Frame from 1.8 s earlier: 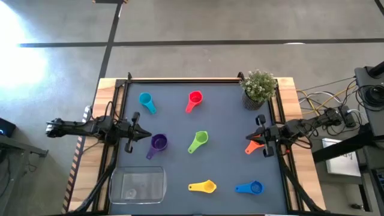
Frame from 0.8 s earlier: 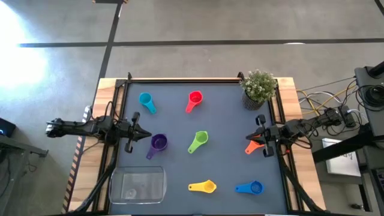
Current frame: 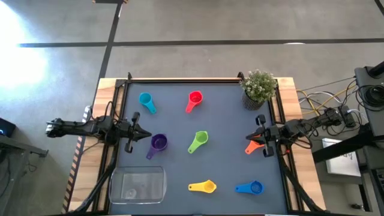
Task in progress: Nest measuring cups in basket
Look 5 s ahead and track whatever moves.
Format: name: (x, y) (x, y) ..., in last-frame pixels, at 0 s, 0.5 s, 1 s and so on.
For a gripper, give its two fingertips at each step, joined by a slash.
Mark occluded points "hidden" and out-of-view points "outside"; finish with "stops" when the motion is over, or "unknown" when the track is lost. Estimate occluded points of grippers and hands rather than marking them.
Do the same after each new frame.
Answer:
robot's left gripper: (151, 135)/(151, 135) (151, 135)/(151, 135) (151, 135)/(151, 135) (151, 134)/(151, 134) (148, 127)/(148, 127) (160, 126)/(160, 128) (186, 125)/(184, 136) (210, 132)/(208, 143) (228, 141)/(226, 152) (240, 145)/(237, 155) (245, 145)/(244, 155)

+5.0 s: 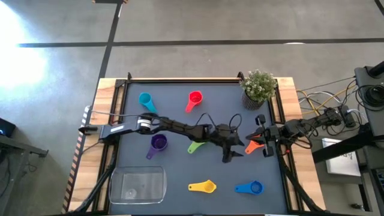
orange measuring cup: (256, 144) (256, 144) (256, 144) (257, 144) (257, 145) (253, 143) (243, 139) (218, 132) (194, 126) (176, 125) (163, 127)
robot's left gripper: (245, 145)/(244, 155) (249, 149)/(248, 157) (250, 150)/(250, 156) (250, 152)/(250, 152) (244, 150)/(244, 150) (242, 148)/(242, 148) (241, 145)/(241, 145) (221, 133)/(221, 133) (185, 130)/(185, 130) (164, 143)/(164, 143) (152, 152)/(152, 152)

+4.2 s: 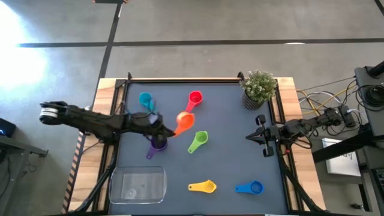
orange measuring cup: (184, 123) (171, 126) (157, 128) (149, 129) (146, 129) (147, 129) (147, 138) stops
purple measuring cup: (157, 145) (154, 143) (150, 141) stops
robot's left gripper: (175, 134)/(175, 134) (159, 148)/(159, 148) (150, 150)/(150, 150) (134, 133)/(134, 133) (133, 136)/(133, 136) (137, 139)/(137, 139) (138, 147)/(138, 147) (138, 146)/(139, 146) (136, 142)/(137, 144) (141, 133)/(141, 135) (147, 135)/(148, 138)

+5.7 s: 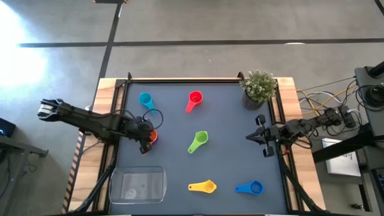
orange measuring cup: (149, 139) (149, 139) (149, 139) (160, 133) (169, 130) stops
purple measuring cup: (149, 140) (149, 140) hidden (161, 135) (169, 133) stops
robot's left gripper: (151, 136)/(153, 141) (153, 135)/(156, 144) (156, 139)/(157, 142) (165, 139)/(165, 140) (172, 137)/(172, 137) (175, 136)/(175, 138) (175, 133)/(175, 139) (182, 124)/(182, 129) (189, 109)/(189, 114) (194, 100)/(197, 107) (196, 97)/(199, 104)

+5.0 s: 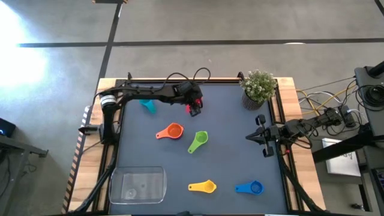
red measuring cup: (194, 100) (194, 100) (194, 100) (194, 100) (194, 100) (193, 100) (189, 102) (185, 104) (177, 113) (168, 124) (168, 128)
robot's left gripper: (196, 97)/(199, 104) (195, 98)/(198, 105) (195, 100)/(197, 104) (195, 103)/(196, 104) (195, 101)/(197, 106) (194, 102)/(196, 107) (194, 102)/(194, 104) (191, 105)/(191, 105) (178, 114)/(178, 114) (168, 130)/(168, 130) (170, 133)/(170, 133)

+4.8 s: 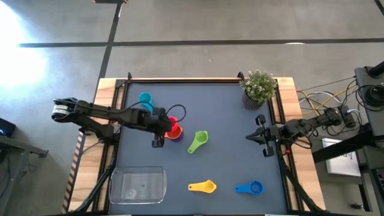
red measuring cup: (167, 126) (170, 131) (173, 134) stops
robot's left gripper: (168, 131)/(168, 131) (171, 136)/(171, 136) (173, 139)/(173, 139) (174, 140)/(173, 142) (175, 128)/(174, 136) (168, 124)/(168, 130) (167, 125)/(167, 132) (167, 125)/(167, 132) (169, 126)/(169, 133) stops
robot's right gripper: (245, 139)/(245, 139) (245, 139)/(245, 139) (245, 139)/(245, 139) (246, 134)/(246, 134) (251, 118)/(251, 118) (236, 122)/(236, 122) (231, 145)/(231, 145) (243, 168)/(243, 168) (246, 184)/(246, 179) (252, 190)/(253, 183) (258, 191)/(260, 184)

